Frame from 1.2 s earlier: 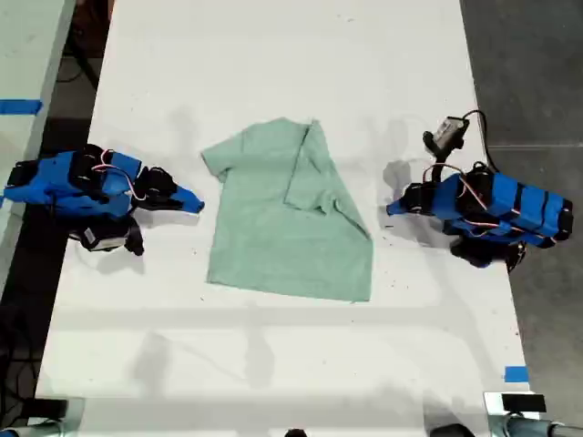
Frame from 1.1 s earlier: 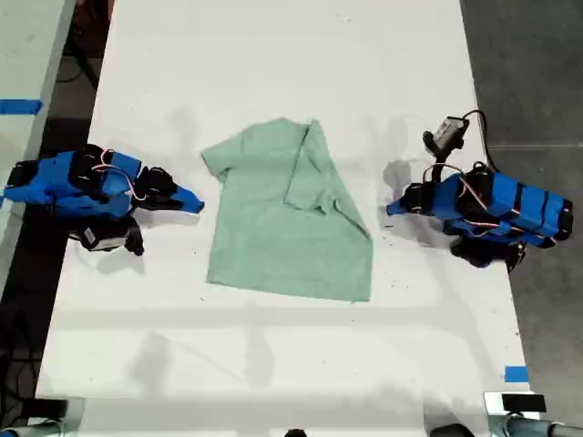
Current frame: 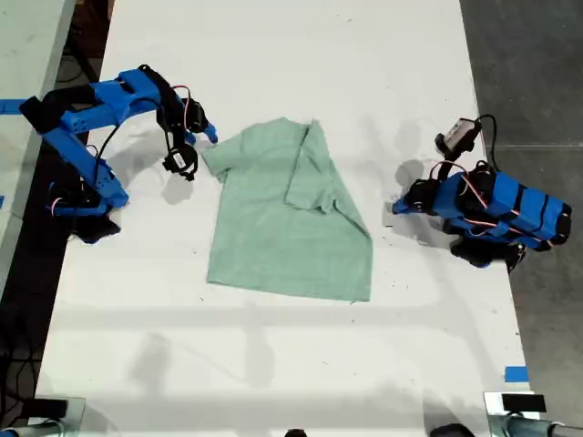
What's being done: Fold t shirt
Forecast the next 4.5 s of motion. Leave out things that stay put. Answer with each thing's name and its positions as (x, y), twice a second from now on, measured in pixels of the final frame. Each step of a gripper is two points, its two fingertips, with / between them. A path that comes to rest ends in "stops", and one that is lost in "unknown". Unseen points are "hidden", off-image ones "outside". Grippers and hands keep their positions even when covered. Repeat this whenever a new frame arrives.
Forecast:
robot's left gripper: (203, 134)/(215, 134) (209, 145)/(220, 146) (213, 138)/(214, 139) (273, 176)/(274, 176) (283, 183)/(299, 184) (219, 148)/(219, 148) (206, 198)/(207, 198) stops

